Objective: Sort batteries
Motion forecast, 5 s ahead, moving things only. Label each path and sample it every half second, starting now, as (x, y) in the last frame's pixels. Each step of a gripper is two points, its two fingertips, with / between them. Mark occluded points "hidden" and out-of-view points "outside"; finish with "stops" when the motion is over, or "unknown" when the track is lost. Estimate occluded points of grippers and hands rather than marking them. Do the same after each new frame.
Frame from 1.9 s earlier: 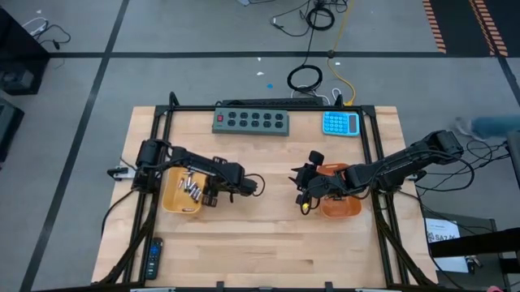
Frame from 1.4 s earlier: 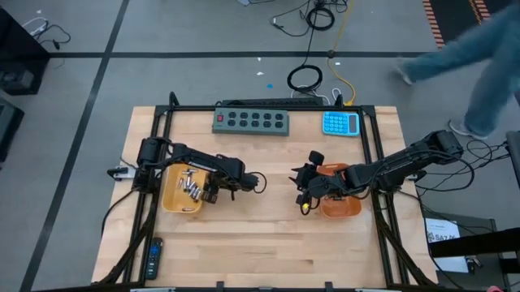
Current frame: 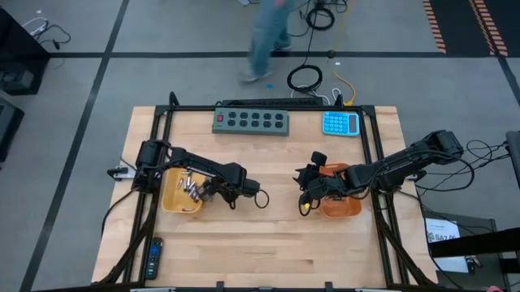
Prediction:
yellow tray: (184, 186) (184, 186) (184, 186) (184, 186) (183, 185) (182, 184) (178, 176) stops
robot's left gripper: (218, 178)/(210, 183) (213, 187)/(213, 196) (215, 184)/(218, 192) (211, 183)/(214, 192) (209, 179)/(206, 188) (212, 182)/(206, 188) (217, 182)/(209, 186) (214, 185)/(213, 185) (207, 183)/(207, 185) (186, 181)/(187, 183) (194, 168)/(200, 177)
robot's right gripper: (293, 177)/(295, 170) (292, 177)/(295, 170) (292, 177)/(295, 170) (293, 180)/(295, 174) (292, 180)/(294, 173) (291, 180)/(294, 174) (291, 180)/(294, 174) (291, 180)/(293, 174) (288, 178)/(290, 171) (285, 183)/(286, 177) (285, 183)/(286, 177)

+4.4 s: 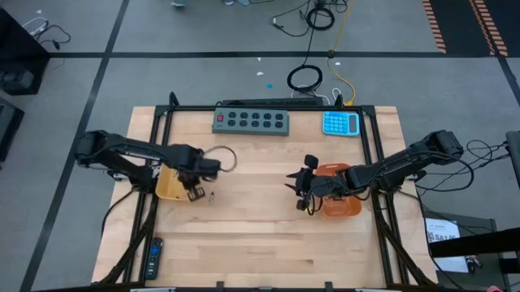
robot's left gripper: (191, 182)/(192, 184) (187, 172)/(193, 181) (210, 190)/(215, 199) (211, 195)/(217, 203) (208, 196)/(212, 202) (209, 195)/(213, 202) (211, 201)/(211, 202) (212, 198)/(212, 199) (196, 181)/(197, 182) (187, 178)/(188, 178) (185, 179)/(186, 180)

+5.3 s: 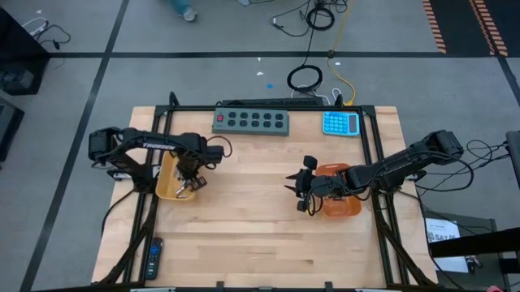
yellow tray: (179, 174) (180, 174) (189, 174) (195, 174) stops
silver battery: hidden (180, 172) (189, 173) hidden hidden hidden hidden (199, 170) stops
robot's left gripper: (186, 177)/(186, 177) (192, 174)/(192, 174) (206, 178)/(206, 179) (209, 180)/(211, 183) (201, 180)/(205, 186) (207, 169)/(210, 176) (247, 166)/(250, 175) (257, 186)/(258, 195) (255, 185)/(257, 194) (254, 191)/(256, 200) (253, 191)/(255, 201)
robot's right gripper: (285, 185)/(286, 178) (285, 185)/(286, 178) (285, 185)/(286, 178) (285, 185)/(286, 178) (284, 185)/(286, 178) (283, 186)/(285, 179) (284, 186)/(285, 179) (286, 186)/(288, 180) (301, 196)/(303, 189) (311, 205)/(312, 197) (309, 205)/(311, 196)

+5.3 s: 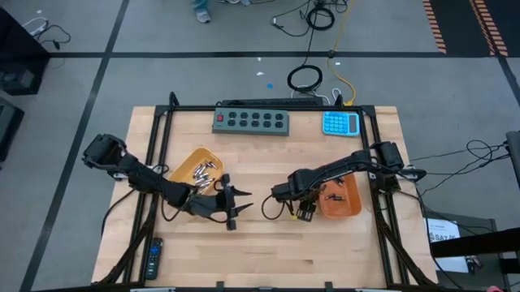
black battery: hidden hidden hidden hidden hidden hidden (340, 201) (341, 204) (343, 208) (344, 212) (344, 213)
robot's left gripper: (252, 195)/(254, 204) (252, 195)/(253, 205) (252, 195)/(254, 204) (252, 195)/(254, 204) (251, 197)/(253, 207) (250, 196)/(252, 206) (244, 185)/(247, 194) (239, 147)/(243, 155) (238, 123)/(242, 131) (225, 132)/(229, 139) (213, 144)/(216, 148)
robot's right gripper: (312, 206)/(314, 197) (310, 205)/(312, 197) (302, 202)/(303, 196) (301, 201)/(301, 200) (307, 191)/(307, 190) (334, 189)/(334, 188) (315, 181)/(317, 176) (294, 158)/(295, 155) (296, 146)/(296, 145) (314, 139)/(314, 139) (322, 136)/(322, 136)

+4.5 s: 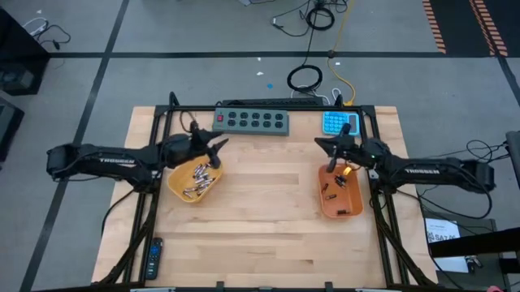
robot's left gripper: (225, 132)/(229, 139) (213, 144)/(216, 148) (209, 154)/(210, 157) (211, 164)/(211, 164) stops
robot's right gripper: (314, 139)/(314, 139) (322, 136)/(322, 136) (331, 136)/(331, 136) (322, 149)/(322, 149) (322, 149)/(322, 149) (322, 152)/(322, 152) (328, 151)/(328, 151) stops

